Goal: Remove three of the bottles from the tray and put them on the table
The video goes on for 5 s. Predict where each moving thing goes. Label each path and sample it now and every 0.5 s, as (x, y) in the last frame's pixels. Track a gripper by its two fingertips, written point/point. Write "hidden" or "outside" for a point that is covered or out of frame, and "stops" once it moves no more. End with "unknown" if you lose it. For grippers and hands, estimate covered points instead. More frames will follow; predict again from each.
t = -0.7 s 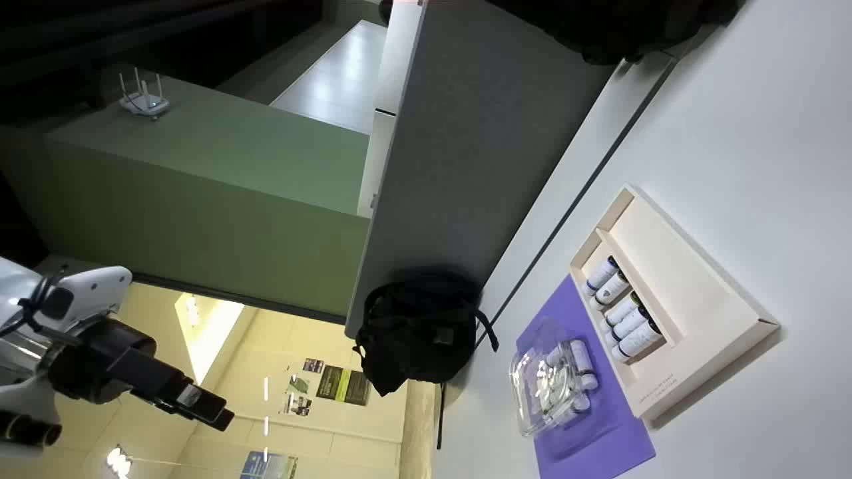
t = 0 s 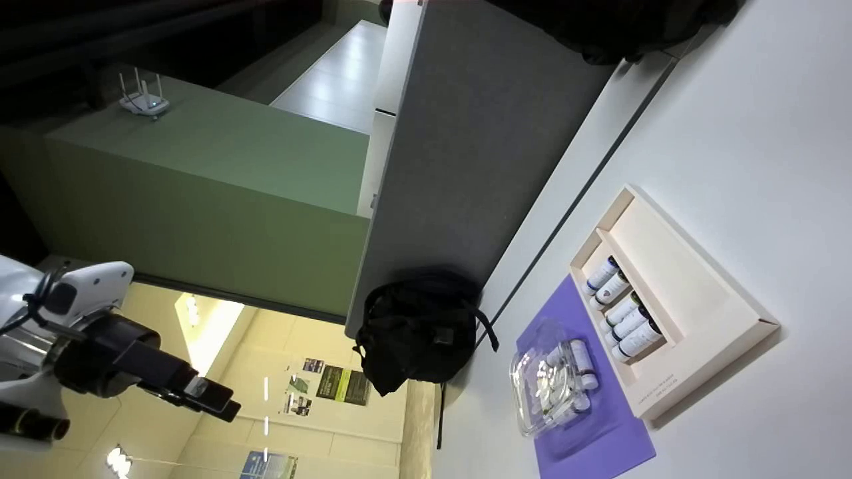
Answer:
white bottle with black bands: (627, 325) (627, 325) (627, 325) (627, 325) (627, 325) (627, 325) (627, 325) (627, 325) (626, 324) (619, 321) (611, 317)
white bottle with blue bands: (636, 341) (636, 341) (636, 341) (636, 341) (636, 341) (636, 341) (636, 341) (636, 341) (635, 340) (626, 335) (617, 330)
gripper: (229, 397)/(236, 411) (331, 311)/(325, 333) (380, 278)/(363, 290) (384, 277)/(365, 285) (479, 272)/(449, 259) (557, 330)/(529, 298) (557, 329)/(529, 296) (610, 343)/(578, 302) (651, 339)/(617, 295) (661, 352)/(629, 307) (651, 335)/(631, 309)

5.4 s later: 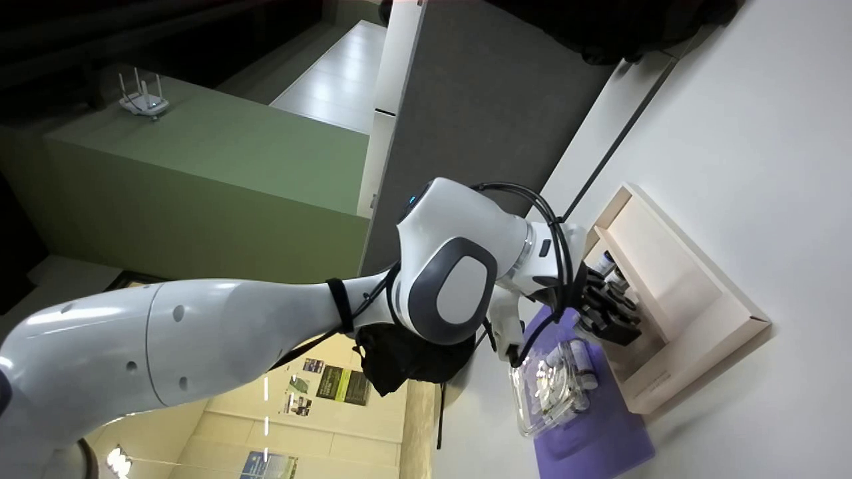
white bottle with green bands: (602, 302) (567, 255) (612, 193) (701, 172) (750, 178) (752, 176) (747, 172) (744, 177) (742, 179) (735, 170) (728, 158)
white bottle with black bands: (606, 314) (570, 264) (618, 201) (713, 182) (766, 190) (775, 194) (779, 195) (777, 195) (774, 192) (762, 180) (750, 170)
white bottle with blue bands: (610, 326) (572, 274) (620, 212) (725, 196) (776, 205) (779, 216) (785, 220) (784, 222) (779, 217) (768, 205) (755, 194)
gripper: (641, 328)/(630, 313) (603, 280)/(593, 267) (673, 209)/(653, 198) (795, 184)/(762, 175) (831, 201)/(794, 184) (828, 194)/(758, 159) (836, 202)/(753, 157) (835, 215)/(755, 167) (828, 216)/(750, 169) (729, 160)/(663, 124) (650, 170)/(592, 137)

